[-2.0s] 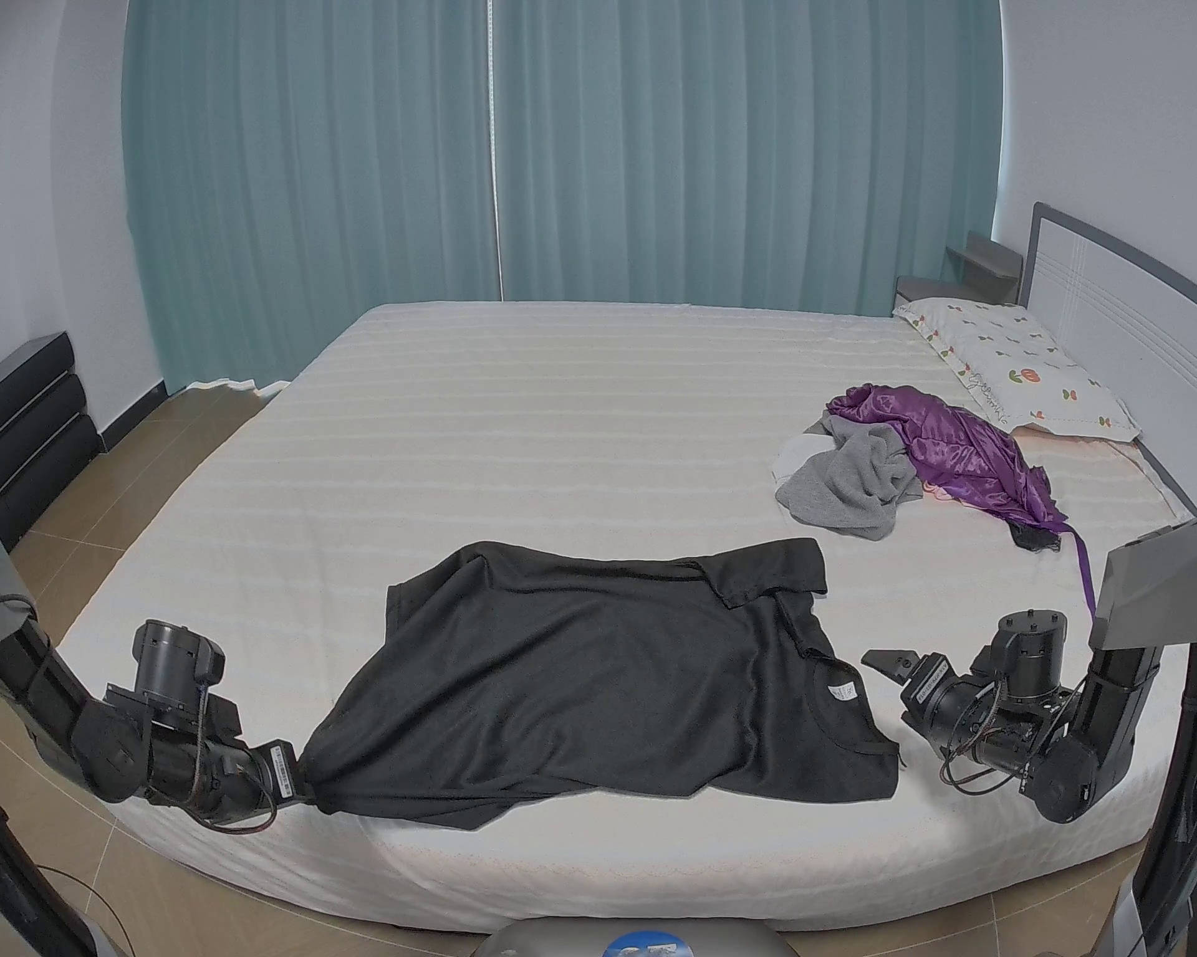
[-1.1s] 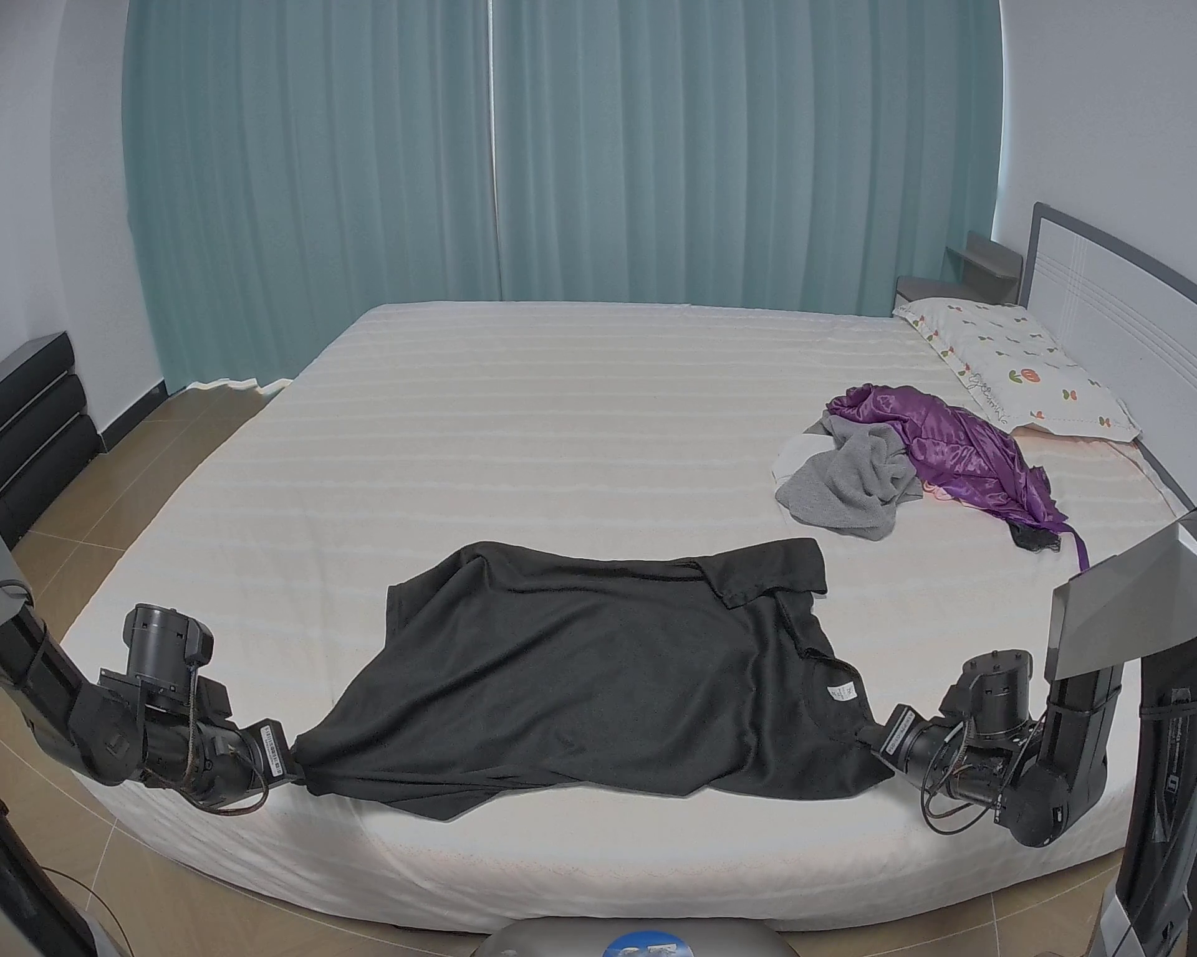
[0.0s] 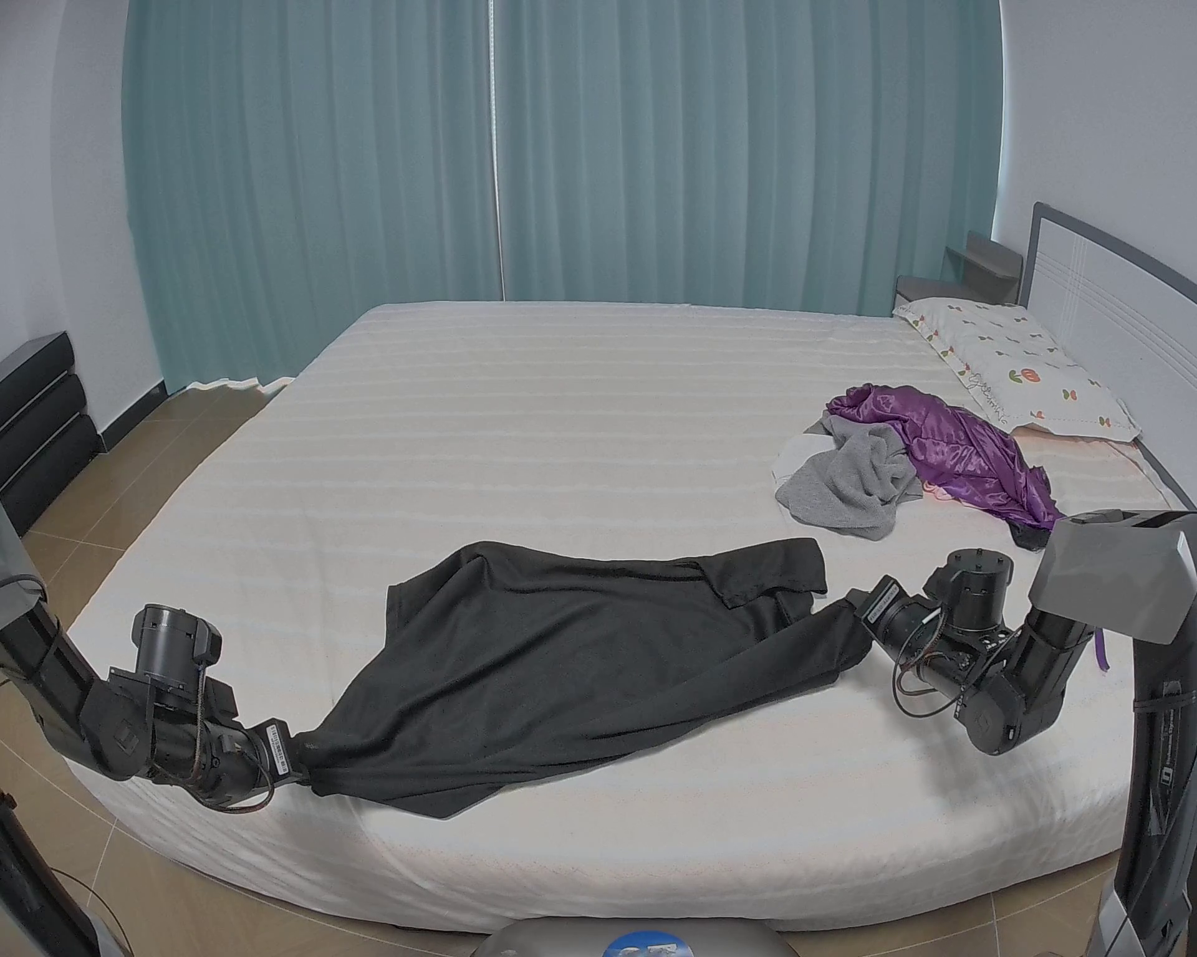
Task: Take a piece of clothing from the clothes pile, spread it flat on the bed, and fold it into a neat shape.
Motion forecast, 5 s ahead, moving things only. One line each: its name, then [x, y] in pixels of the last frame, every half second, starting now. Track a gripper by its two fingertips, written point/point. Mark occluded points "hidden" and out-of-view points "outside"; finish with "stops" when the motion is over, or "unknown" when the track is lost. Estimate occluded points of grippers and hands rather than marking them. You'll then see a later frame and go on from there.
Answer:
black T-shirt: [569, 667] [565, 666] [565, 665] [565, 665] [565, 665] [565, 665] [565, 665] [565, 665] [565, 665] [568, 668] [582, 690]
robot's right gripper: [853, 596]/[856, 599] [813, 552]/[850, 593] [837, 570]/[877, 617] [817, 657]/[867, 690] [792, 652]/[843, 684] [809, 675]/[817, 679] [835, 681]/[838, 683] [813, 661]/[844, 682] [791, 655]/[814, 674] [815, 669]/[818, 672] [856, 698]/[859, 701]

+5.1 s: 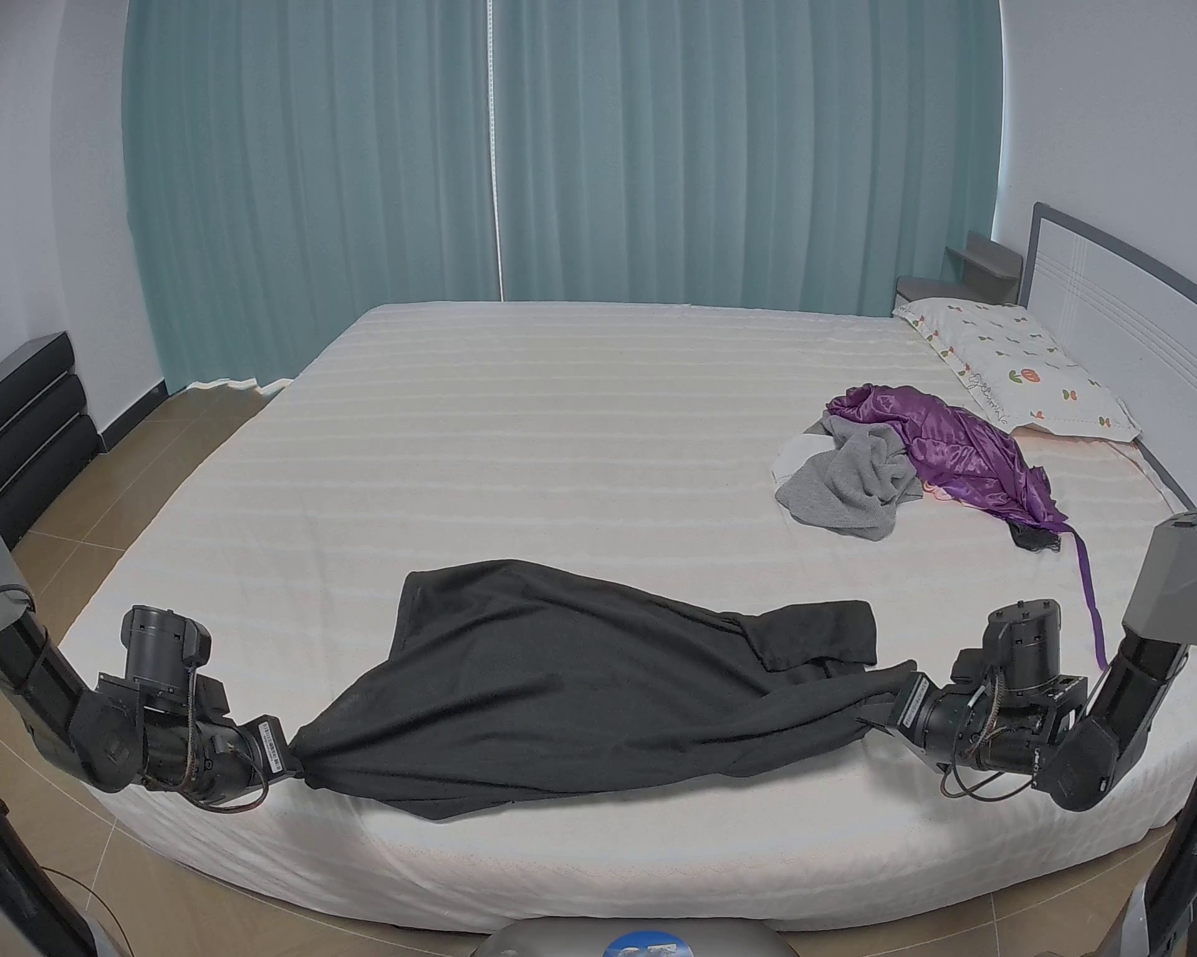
black T-shirt: [585, 695] [589, 708] [589, 708] [588, 702] [589, 685] [589, 684] [589, 684] [589, 685] [591, 688] [601, 703] [613, 734]
robot's left gripper: [294, 767]/[298, 765] [289, 763]/[293, 762] [290, 763]/[294, 762] [292, 766]/[296, 764] [294, 769]/[298, 768] [294, 770]/[298, 768] [295, 771]/[299, 769] [295, 771]/[299, 769] [295, 773]/[299, 771] [294, 781]/[298, 780] [295, 795]/[299, 794]
robot's right gripper: [863, 713]/[866, 715] [851, 728]/[900, 761] [871, 717]/[921, 756] [871, 682]/[874, 685] [851, 583]/[855, 586] [834, 568]/[877, 608] [838, 642]/[885, 681] [801, 708]/[850, 739] [830, 731]/[833, 733] [881, 799]/[884, 801] [908, 904]/[914, 905]

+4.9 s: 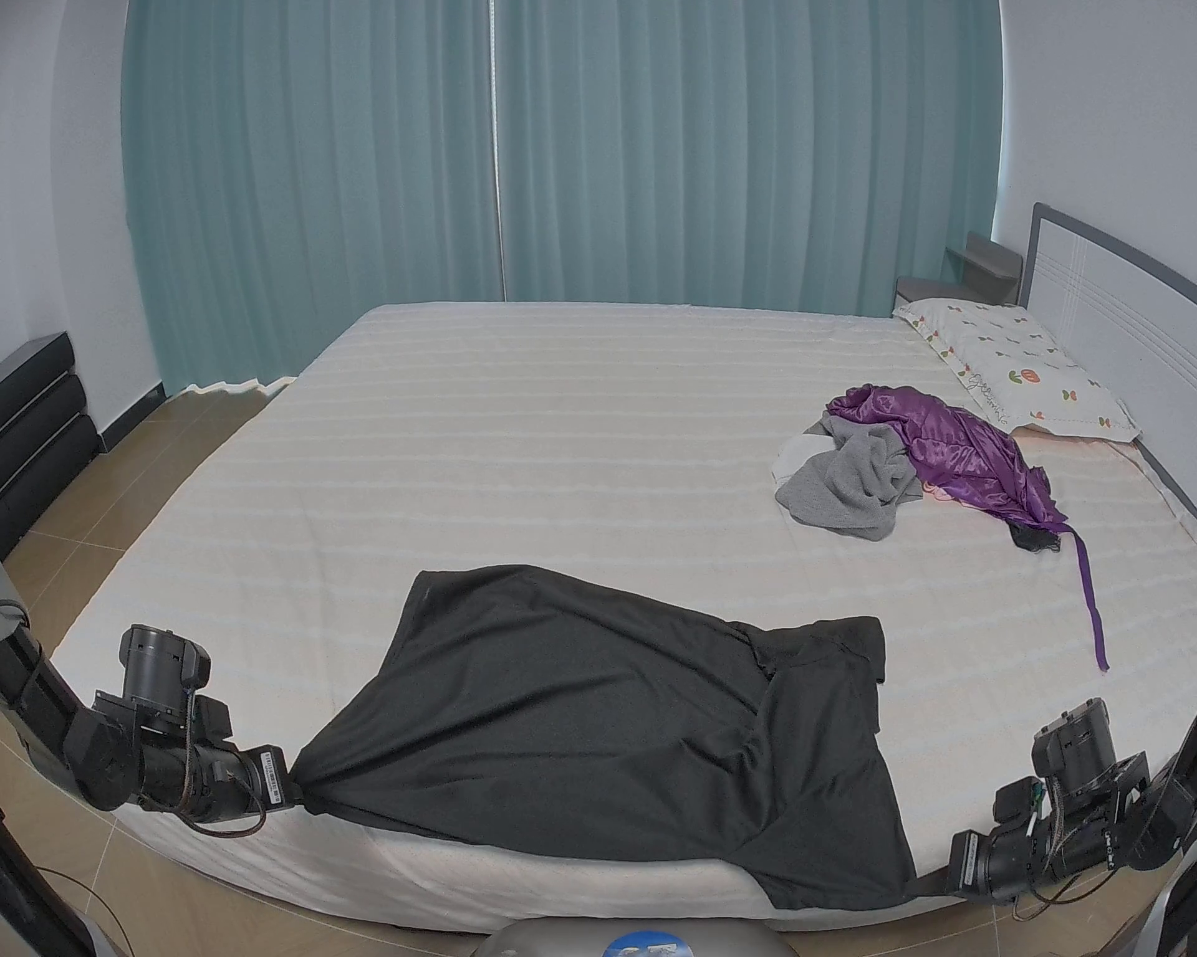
black T-shirt: [613, 733] [610, 739] [610, 740] [611, 740] [622, 739] [629, 744] [634, 751] [632, 756] [630, 765] [629, 781] [628, 787]
robot's left gripper: [294, 792]/[298, 791] [297, 799]/[301, 798] [297, 798]/[301, 797] [298, 799]/[302, 799] [304, 809]/[308, 808] [323, 826]/[328, 825] [318, 820]/[373, 806] [296, 777]/[366, 743] [304, 735]/[369, 689] [342, 654]/[403, 605] [389, 615]/[446, 572]
robot's right gripper: [907, 887]/[910, 888] [869, 856]/[930, 866] [833, 764]/[893, 776] [870, 768]/[874, 769] [917, 797]/[920, 798] [956, 814]/[959, 815] [915, 774]/[965, 788] [906, 686]/[939, 738] [903, 687]/[935, 742] [896, 698]/[928, 752] [886, 704]/[920, 757]

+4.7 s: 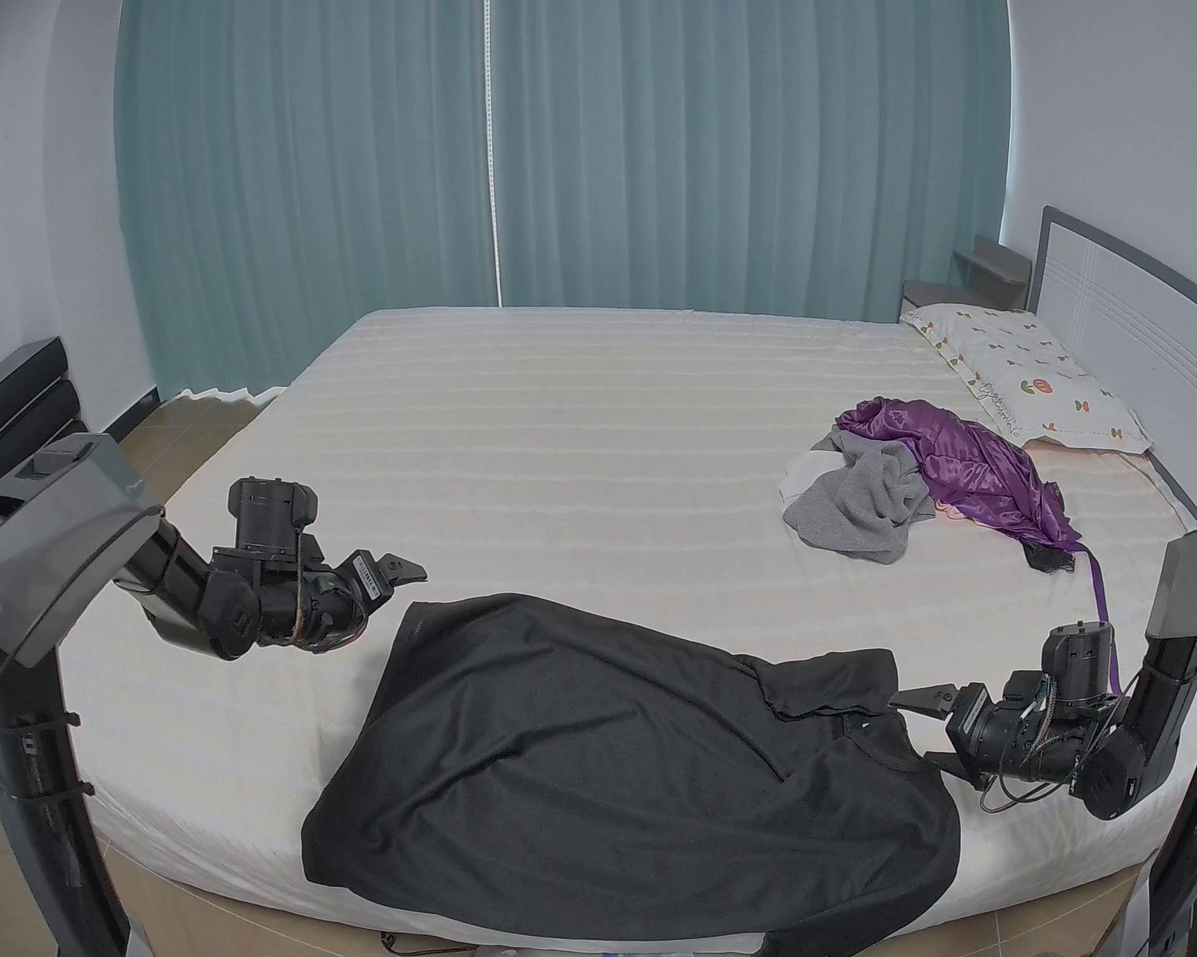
black T-shirt: [628, 787] [628, 787] [628, 787] [628, 786] [628, 786] [628, 785] [628, 779] [627, 773] [628, 755] [632, 730] [625, 712]
robot's left gripper: [363, 622]/[422, 575] [399, 618]/[456, 577] [405, 593]/[408, 591] [377, 579]/[380, 576] [395, 613]/[451, 571] [435, 602]/[441, 599] [404, 588]/[407, 585] [393, 583]/[396, 581] [364, 569]/[367, 566] [349, 550]/[352, 547] [331, 531]/[334, 528]
robot's right gripper: [894, 702]/[927, 756] [884, 703]/[918, 756] [871, 669]/[906, 720] [856, 618]/[896, 668] [862, 609]/[901, 660] [870, 611]/[908, 662] [839, 628]/[878, 674] [853, 616]/[856, 619] [851, 525]/[853, 529] [846, 454]/[849, 458] [834, 432]/[838, 435]

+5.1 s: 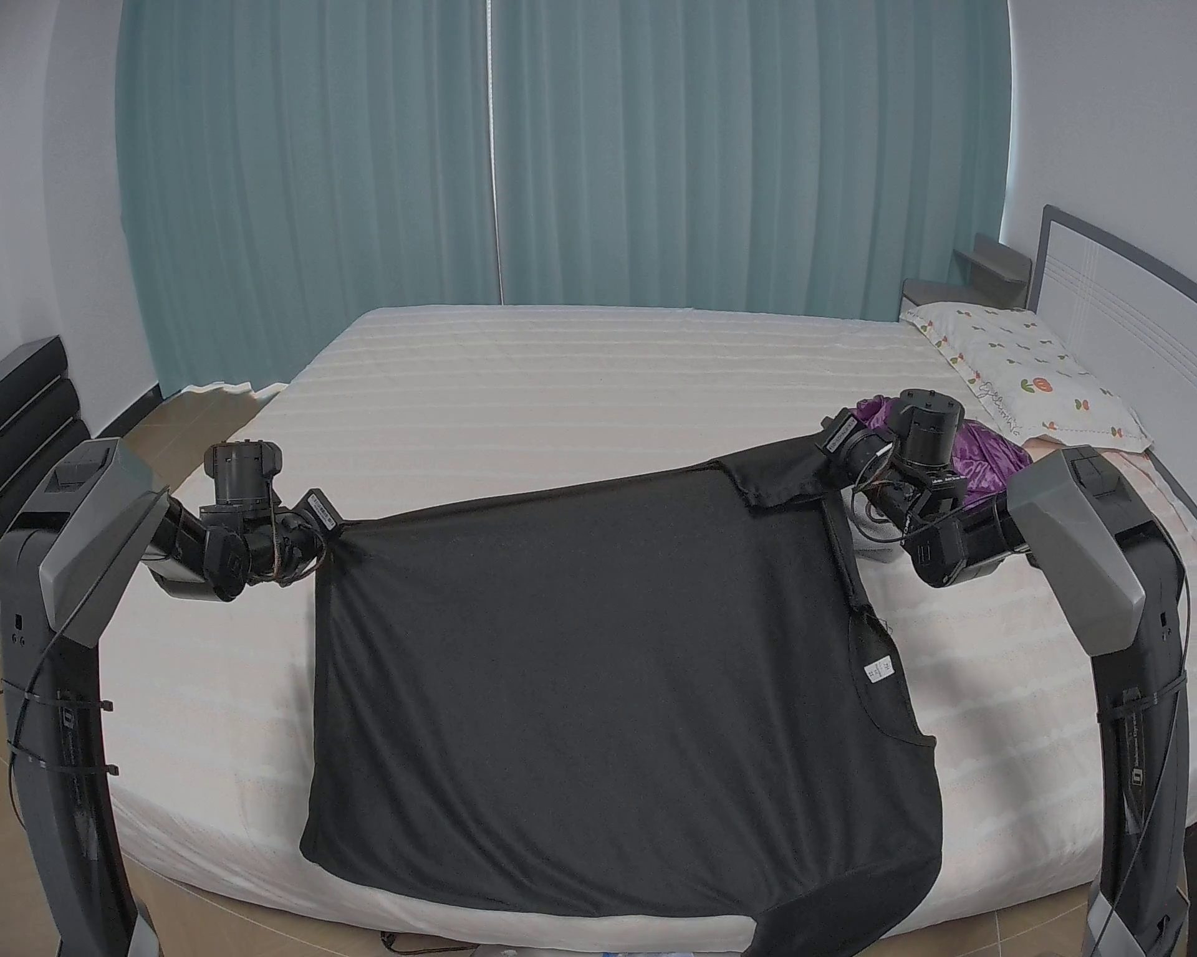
black T-shirt: [623, 708] [623, 721] [623, 741] stops
robot's left gripper: [331, 531]/[334, 528] [352, 545]/[355, 542] [371, 582]/[385, 569] [342, 589]/[386, 539] [320, 631]/[351, 562] [324, 637]/[350, 563] [327, 638]/[351, 563] [327, 638]/[351, 564] [328, 642]/[353, 567] [324, 657]/[350, 581] [313, 708]/[348, 633]
robot's right gripper: [834, 426]/[838, 429] [827, 458]/[830, 460] [796, 504]/[830, 530] [803, 501]/[849, 546] [774, 551]/[819, 604] [757, 587]/[803, 638] [827, 571]/[869, 623] [868, 547]/[905, 601] [838, 560]/[880, 616] [862, 611]/[901, 667] [889, 639]/[919, 700]

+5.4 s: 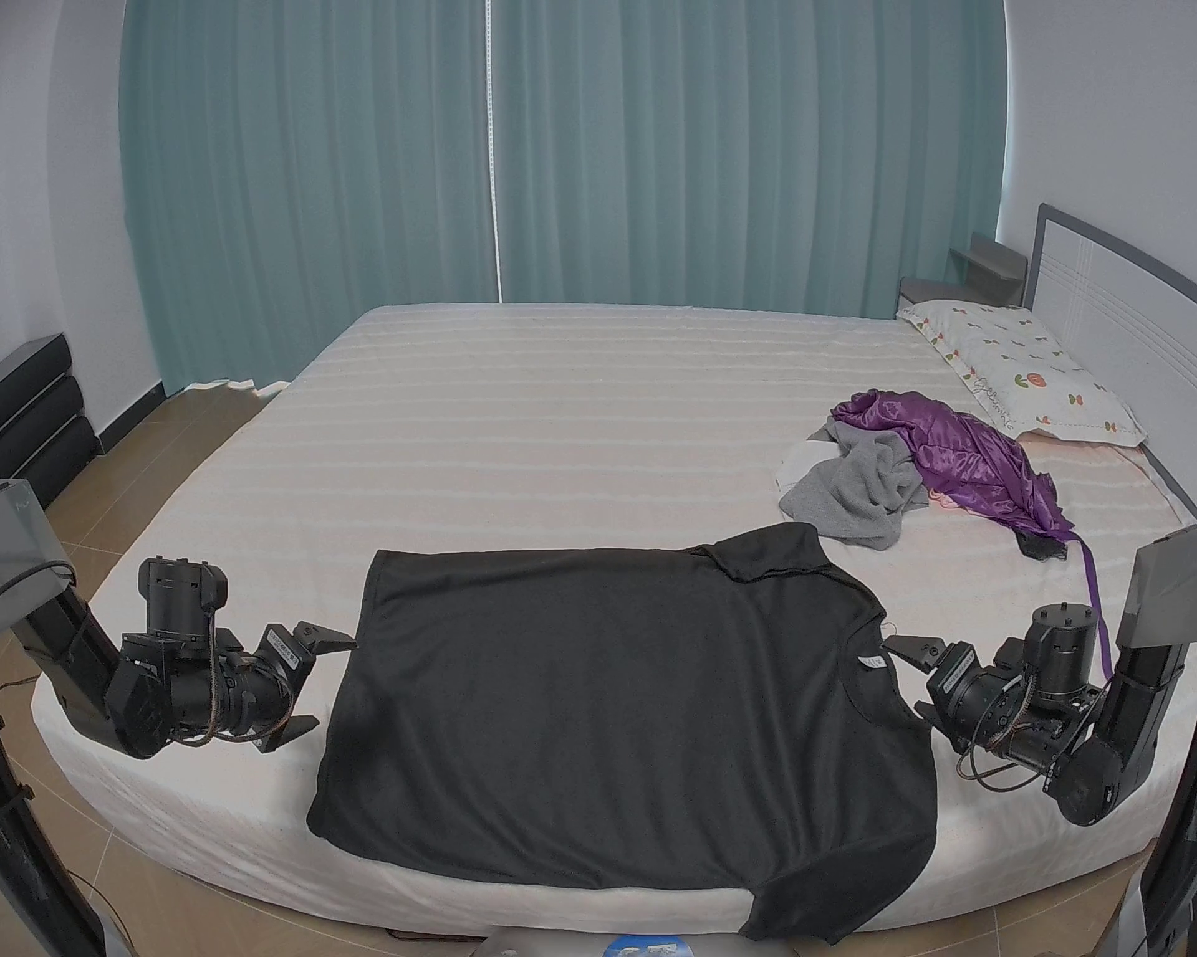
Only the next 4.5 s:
black T-shirt: [627, 723] [627, 701] [604, 703] stops
robot's left gripper: [315, 717]/[352, 643] [322, 720]/[357, 645] [326, 722]/[363, 649] [311, 725]/[355, 660] [308, 727]/[353, 663] [285, 764]/[344, 724] [281, 798]/[344, 766] [287, 814]/[347, 794] [301, 811]/[305, 810] [286, 811]/[290, 810]
robot's right gripper: [888, 645]/[919, 705] [886, 647]/[917, 707] [885, 650]/[916, 710] [883, 655]/[915, 714] [882, 657]/[914, 716] [880, 662]/[912, 721] stops

